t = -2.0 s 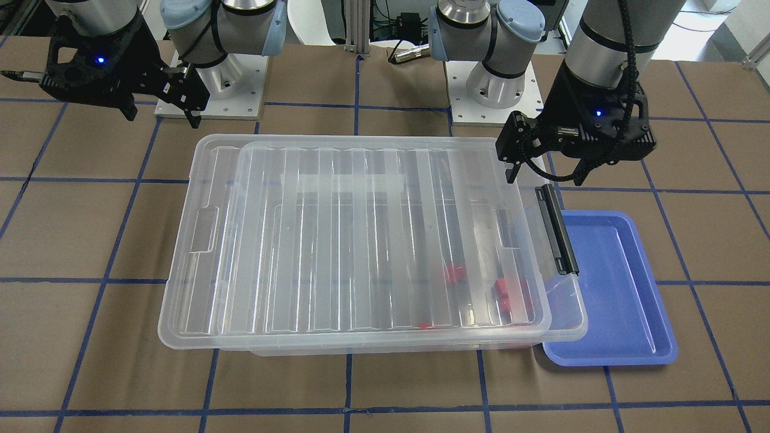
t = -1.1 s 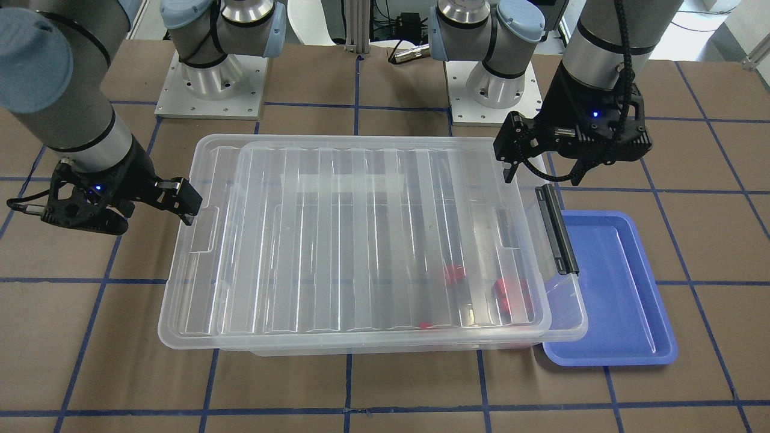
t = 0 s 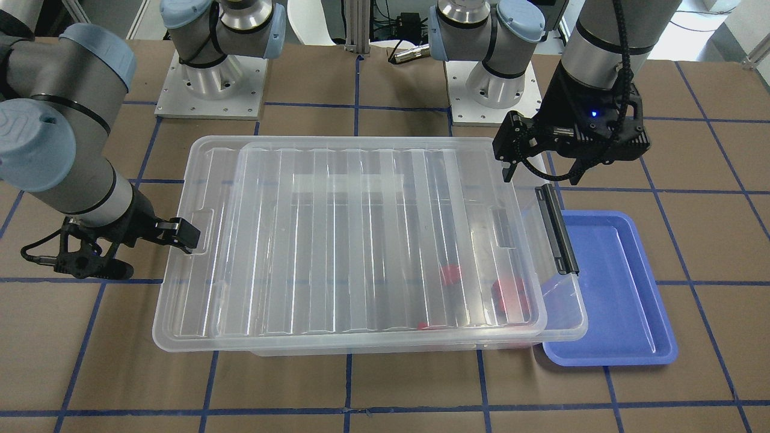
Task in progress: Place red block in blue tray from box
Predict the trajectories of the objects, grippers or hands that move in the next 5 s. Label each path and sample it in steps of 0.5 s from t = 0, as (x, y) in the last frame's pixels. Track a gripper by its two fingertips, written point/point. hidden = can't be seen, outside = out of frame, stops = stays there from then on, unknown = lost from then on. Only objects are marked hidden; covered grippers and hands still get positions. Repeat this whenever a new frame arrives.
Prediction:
clear plastic box lid: (350, 237) (329, 237) (307, 237) (288, 236) (269, 235) (254, 233) (241, 232) (230, 231) stops
robot's left gripper: (568, 181)/(509, 178) (569, 181)/(509, 178) (568, 181)/(508, 178) (566, 183)/(507, 180) (564, 185)/(505, 182) (564, 185)/(505, 182) (564, 185)/(505, 182) (563, 185)/(504, 182) (562, 186)/(503, 182) (566, 188)/(507, 183) (553, 218)/(500, 199)
robot's right gripper: (187, 248)/(135, 241) (156, 248)/(103, 240) (140, 246)/(87, 238) (122, 244)/(68, 238) (103, 241)/(48, 235) (87, 237)/(31, 231) (79, 234)/(22, 229) (63, 229)/(6, 225) (64, 225)/(6, 220) (63, 217)/(5, 212) (62, 209)/(3, 204)

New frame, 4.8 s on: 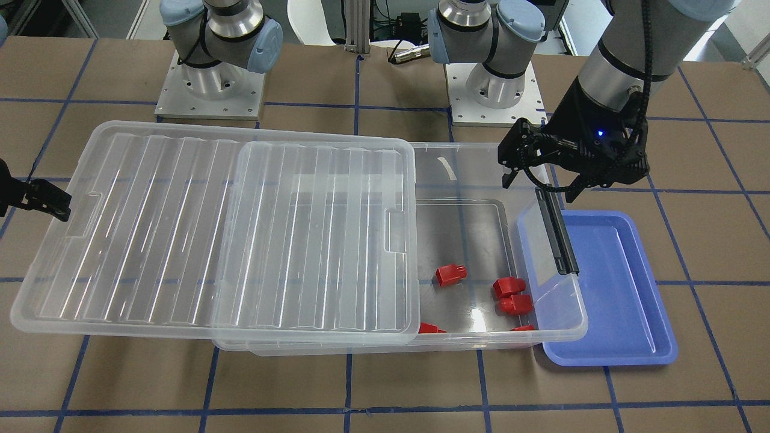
red block: (451, 274) (451, 274) (451, 274) (451, 274) (451, 274) (451, 276) (451, 278) (458, 281) (474, 283) (527, 274) (579, 265)
robot's left gripper: (565, 198)/(507, 185) (532, 245)/(485, 220) (499, 260)/(459, 234) (481, 268)/(445, 240) (474, 272)/(440, 244) (473, 284)/(439, 256) (472, 298)/(439, 271) (460, 297)/(446, 287) (475, 295)/(459, 286) (530, 256)/(512, 248) (609, 235)/(589, 230)
robot's right gripper: (63, 215)/(5, 210) (56, 190)/outside (52, 138)/outside (54, 127)/outside (52, 126)/outside (52, 126)/outside (47, 128)/outside (42, 129)/outside (42, 129)/outside (43, 129)/outside (56, 118)/outside

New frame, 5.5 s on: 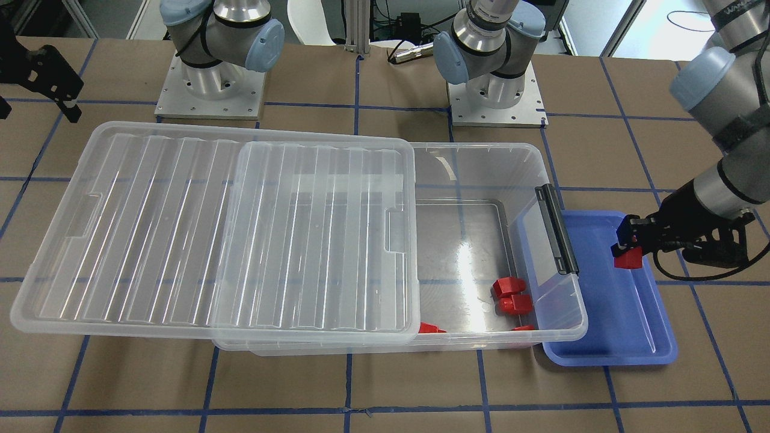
clear plastic box lid: (229, 231) (229, 231) (229, 231) (229, 231) (231, 231) (232, 231) (253, 233) (274, 236) (296, 238) (324, 238) (349, 238)
red block: (627, 256) (612, 260) (598, 265) (586, 268) stops
robot's left gripper: (627, 259)/(612, 257) (606, 271)/(592, 268) (611, 275)/(586, 270) (650, 262)/(610, 258) (635, 210)/(581, 206) (604, 160)/(544, 155) (587, 168)/(528, 162) (584, 171)/(524, 164) stops
robot's right gripper: (73, 121)/(8, 117) (35, 173)/outside (18, 201)/outside (24, 219)/outside (53, 216)/outside (61, 217)/(9, 218) (83, 224)/(31, 224) (100, 229)/(47, 228) (119, 234)/(68, 232) (147, 238)/(97, 233) (171, 241)/(122, 235)

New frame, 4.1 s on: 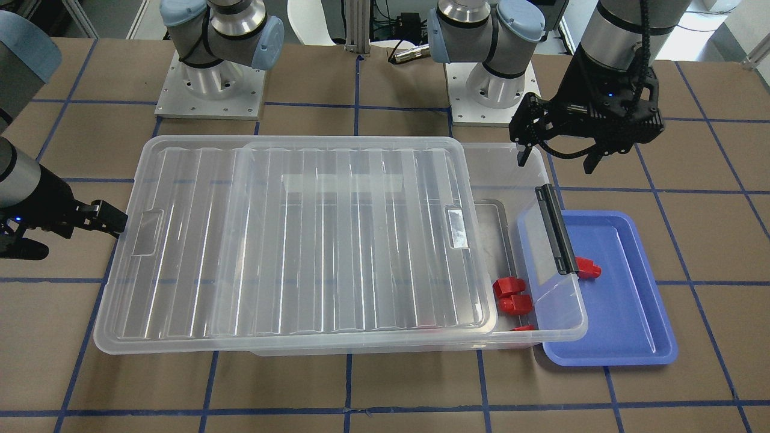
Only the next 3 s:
clear plastic box lid: (298, 238) (327, 238) (350, 238) (360, 238) (370, 238) stops
robot's right gripper: (122, 235)/(71, 232) (150, 238)/(100, 233) (173, 241)/(124, 235) (191, 243)/(142, 236) (176, 239)/(123, 231) (173, 177)/(113, 169) (214, 138)/(152, 133)

